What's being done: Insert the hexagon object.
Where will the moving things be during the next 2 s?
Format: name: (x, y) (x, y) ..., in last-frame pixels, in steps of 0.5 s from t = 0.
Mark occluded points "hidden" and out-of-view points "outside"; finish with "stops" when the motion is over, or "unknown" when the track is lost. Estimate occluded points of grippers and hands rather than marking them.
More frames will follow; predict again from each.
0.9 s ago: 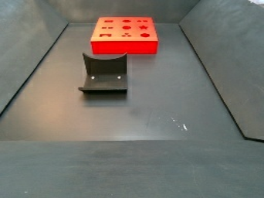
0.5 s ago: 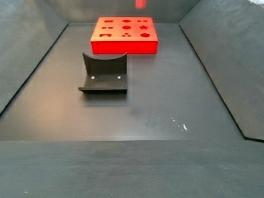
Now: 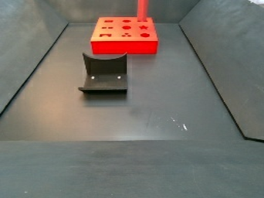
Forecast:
red hexagonal peg: (143, 10) (145, 13) (147, 16) (147, 18) (145, 19)

